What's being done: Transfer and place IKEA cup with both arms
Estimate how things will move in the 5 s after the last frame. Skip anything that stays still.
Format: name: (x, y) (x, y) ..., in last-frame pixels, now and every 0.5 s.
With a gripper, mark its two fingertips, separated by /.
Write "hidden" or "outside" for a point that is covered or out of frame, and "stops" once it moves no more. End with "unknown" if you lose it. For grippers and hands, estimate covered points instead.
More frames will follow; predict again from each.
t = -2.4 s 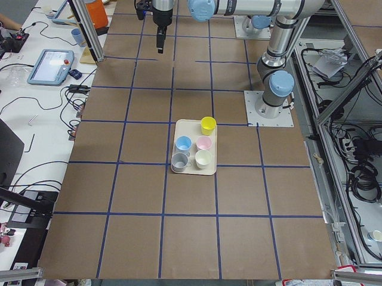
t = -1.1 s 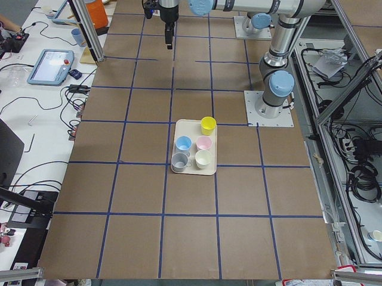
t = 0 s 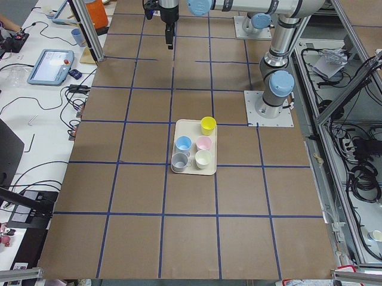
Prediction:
robot's right gripper: outside outside outside outside outside outside outside outside outside stops

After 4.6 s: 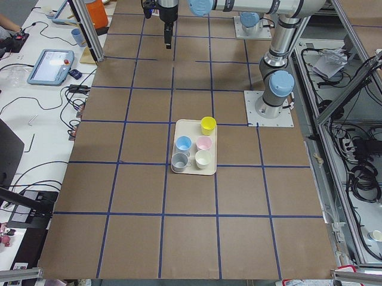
robot's left gripper: (169, 49)/(170, 37) (169, 49)/(170, 37) (169, 49)/(170, 37) (169, 49)/(170, 37) (169, 49)/(170, 37) (169, 49)/(170, 37) (169, 49)/(170, 37) (169, 49)/(170, 37) (168, 47)/(169, 35) (166, 44)/(166, 29) (167, 38)/(167, 23)
robot's right gripper: outside (169, 1)/outside (169, 1)/outside (170, 2)/outside (169, 1)/outside (169, 1)/outside outside outside outside outside outside

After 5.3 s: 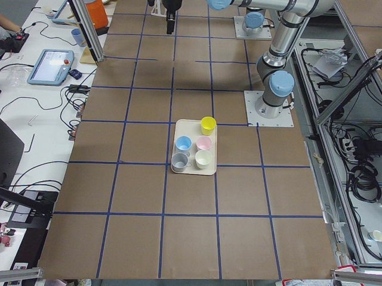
robot's left gripper: (169, 34)/(169, 17) (171, 21)/outside (169, 10)/outside outside outside outside outside outside outside outside outside

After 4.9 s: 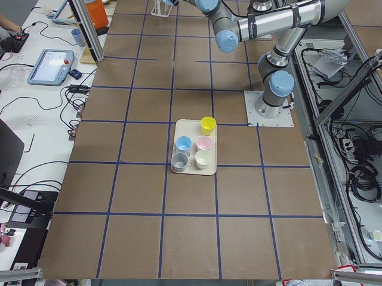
light blue cup: (168, 0) (170, 0) (171, 0) (172, 0) (171, 0) (170, 0) (172, 16) (176, 49) (180, 82) (182, 108) (182, 121)
robot's left gripper: outside outside outside outside outside outside (170, 0)/outside (166, 34)/(166, 34) (177, 76)/(177, 76) (185, 107)/(185, 106) (183, 117)/(183, 116)

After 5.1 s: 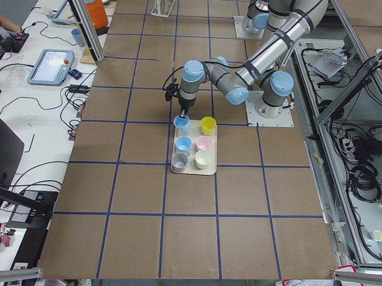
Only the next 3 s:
robot's left gripper: (183, 118)/(183, 117) (184, 119)/(185, 119) (181, 121)/(183, 113) (169, 90)/(170, 74) (174, 45)/(176, 34) (178, 50)/(178, 38) (176, 49)/(176, 36)

